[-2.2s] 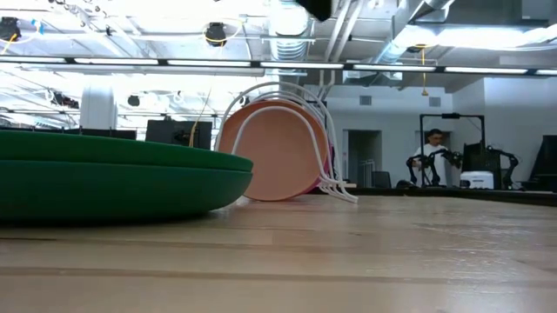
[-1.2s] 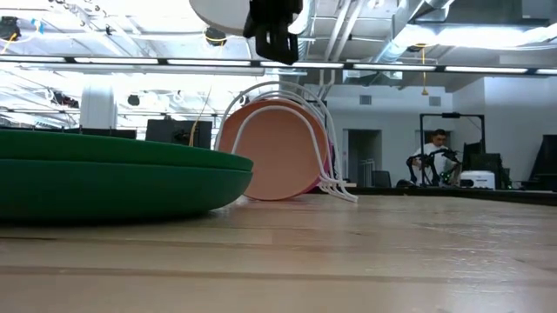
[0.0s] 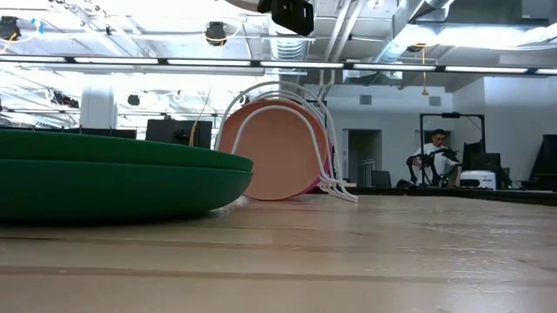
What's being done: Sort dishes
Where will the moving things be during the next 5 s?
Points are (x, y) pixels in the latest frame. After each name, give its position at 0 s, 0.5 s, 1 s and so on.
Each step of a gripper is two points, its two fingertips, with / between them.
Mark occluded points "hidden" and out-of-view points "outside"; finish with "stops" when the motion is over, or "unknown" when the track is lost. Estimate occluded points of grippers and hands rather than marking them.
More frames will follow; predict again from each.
white plate: (257, 0) (257, 0) (257, 0) (256, 0) (255, 0) (251, 0) hidden hidden hidden (265, 0) (266, 7)
robot's right gripper: (263, 4)/(263, 4) (263, 4)/(263, 4) (264, 5)/(264, 5) (264, 5)/(264, 5) (263, 5)/(263, 5) (261, 3)/outside outside outside outside outside outside

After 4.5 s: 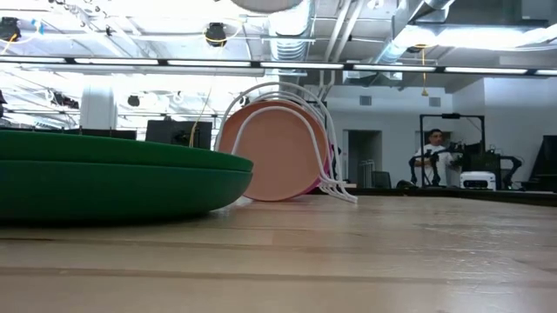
white plate: (265, 0) (266, 7) (266, 13) (265, 17) (263, 16) (262, 15) (262, 19) (262, 24) (260, 30) (258, 41) (260, 59)
robot's left gripper: outside outside outside outside outside outside outside outside outside (241, 5)/(241, 5) (250, 22)/(250, 22)
robot's right gripper: outside outside (373, 68)/(373, 68) (358, 72)/(358, 72) (350, 102)/(350, 102) (333, 125)/(333, 126) (324, 129)/(324, 129) (321, 129)/(321, 129) (319, 128)/(319, 128) stops

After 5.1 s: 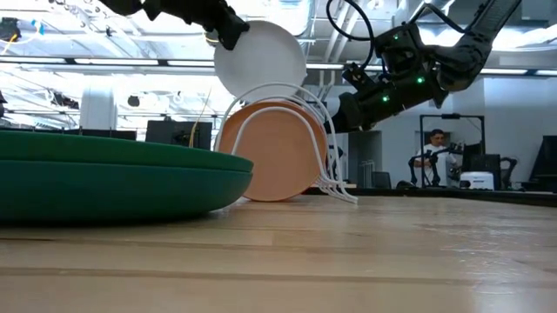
white plate: (260, 63) (261, 73) (261, 84) (260, 95) (253, 107) (250, 121) (260, 140) (265, 148) (265, 149) (268, 149) (277, 149)
robot's left gripper: (250, 19)/(250, 19) (253, 21)/(253, 21) (251, 32)/(251, 32) (250, 46)/(251, 47) (255, 51)/(256, 53) (251, 63)/(253, 66) (262, 86)/(263, 90) (264, 75)/(266, 79) (224, 89)/(225, 91) (225, 126)/(225, 127) (234, 127)/(234, 127)
robot's right gripper: (316, 127)/(316, 127) (317, 128)/(317, 128) (317, 128)/(317, 128) (317, 128)/(317, 128) (321, 126)/(321, 126) (333, 106)/(333, 106) (335, 104)/(335, 104) (336, 108)/(336, 108) (337, 111)/(338, 111) stops

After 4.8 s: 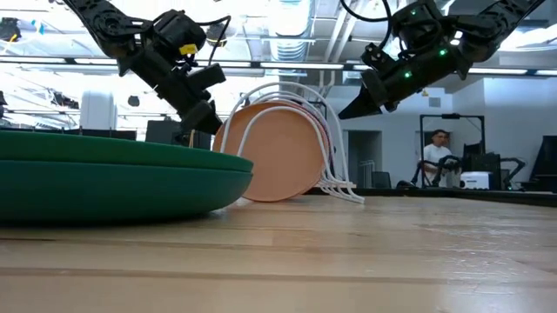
robot's left gripper: (231, 130)/(231, 130) (207, 121)/(207, 121) (164, 60)/(164, 59) (144, 100)/(140, 92) (114, 111)/(108, 104) (98, 126)/(92, 120) (104, 115)/(98, 106) (106, 126)/(100, 119) (107, 129)/(101, 123) (106, 130)/(100, 124) (101, 128)/(94, 122)
robot's right gripper: (338, 113)/(338, 113) (343, 100)/(344, 100) (347, 62)/(347, 63) outside outside (221, 77)/(221, 78) (214, 120)/(215, 121) (213, 124)/(213, 124) (237, 164)/(237, 164) (244, 147)/(244, 147) (282, 105)/(282, 106)

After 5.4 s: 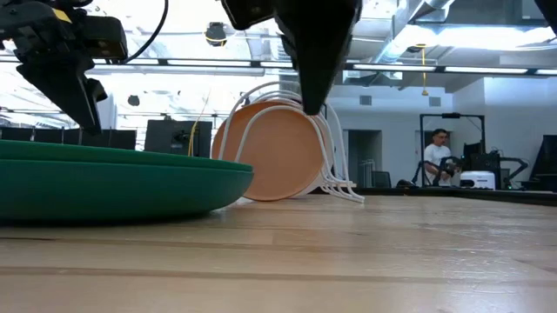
green plate: (84, 172) (84, 172) (84, 172) (84, 172) (86, 172) (95, 173) (103, 173) (110, 174) stops
green plate: (84, 190) (84, 190) (84, 190) (84, 190) (85, 189) (94, 189) (103, 189) (110, 189) stops
robot's left gripper: (101, 127)/(93, 121) (104, 126)/(97, 119) (103, 129)/(97, 123) (110, 127)/(103, 121) (110, 127)/(104, 120) (109, 128)/(102, 121) (109, 128)/(102, 121) (109, 128)/(102, 121) (109, 128)/(102, 121) (111, 127)/(104, 120) (114, 124)/(107, 117)
robot's right gripper: (316, 112)/(316, 112) (239, 100)/(240, 100) (162, 92)/(163, 92) (194, 109)/(194, 110) (203, 163)/(204, 164) (195, 187)/(196, 187) (209, 162)/(209, 162) (214, 164)/(214, 164) (223, 166)/(223, 166) (225, 174)/(225, 175) (217, 174)/(217, 174)

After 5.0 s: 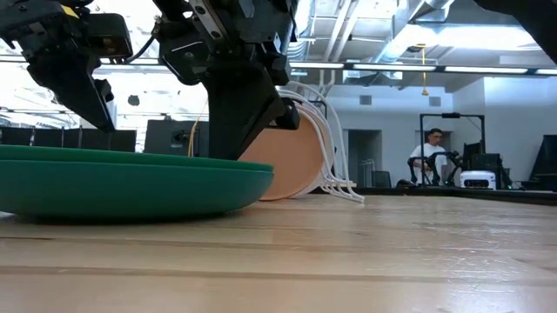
green plate: (112, 174) (115, 174) (118, 174) (124, 174) (126, 174) stops
green plate: (112, 189) (115, 189) (118, 189) (124, 190) (126, 190) stops
robot's right gripper: (217, 174)/(217, 174) (217, 171)/(218, 172) (256, 169)/(256, 169) (252, 181)/(252, 181) (256, 155)/(256, 155) (271, 159)/(271, 160) (278, 167)/(279, 167) (276, 173)/(276, 173) (271, 184)/(272, 184) (264, 186)/(265, 186) (265, 187)/(265, 187)

